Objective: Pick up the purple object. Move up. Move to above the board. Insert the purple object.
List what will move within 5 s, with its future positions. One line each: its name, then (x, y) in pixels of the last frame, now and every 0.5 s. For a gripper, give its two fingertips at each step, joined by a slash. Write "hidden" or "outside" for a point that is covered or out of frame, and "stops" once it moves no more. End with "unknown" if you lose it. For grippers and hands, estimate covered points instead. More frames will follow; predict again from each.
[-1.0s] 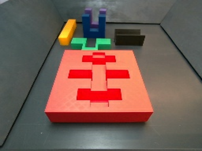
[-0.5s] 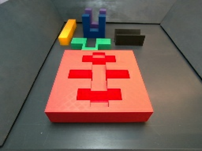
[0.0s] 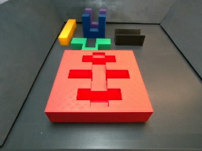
purple U-shaped block: (95, 20) (95, 20) (95, 20) (96, 20) (99, 20) (99, 19) (99, 19) (99, 20) hidden hidden hidden
gripper: outside (116, 4)/(99, 3) (116, 6)/(98, 5) (115, 11)/(98, 10) (115, 15)/(99, 14) (111, 14)/(103, 14) (109, 14)/(101, 14) (110, 14)/(103, 14) (110, 5)/(103, 5) outside outside

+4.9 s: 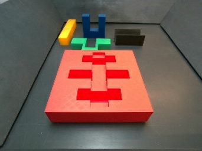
purple U-shaped block: hidden hidden hidden hidden (80, 10) (77, 33) (84, 61) (97, 72) (104, 78) (102, 79) (98, 81)
gripper: outside outside outside outside outside (109, 18)/(87, 18) (117, 52)/(94, 53) (126, 63)/(105, 64) (134, 69)/(115, 70) (130, 70)/(111, 71) (124, 74)/(106, 74)

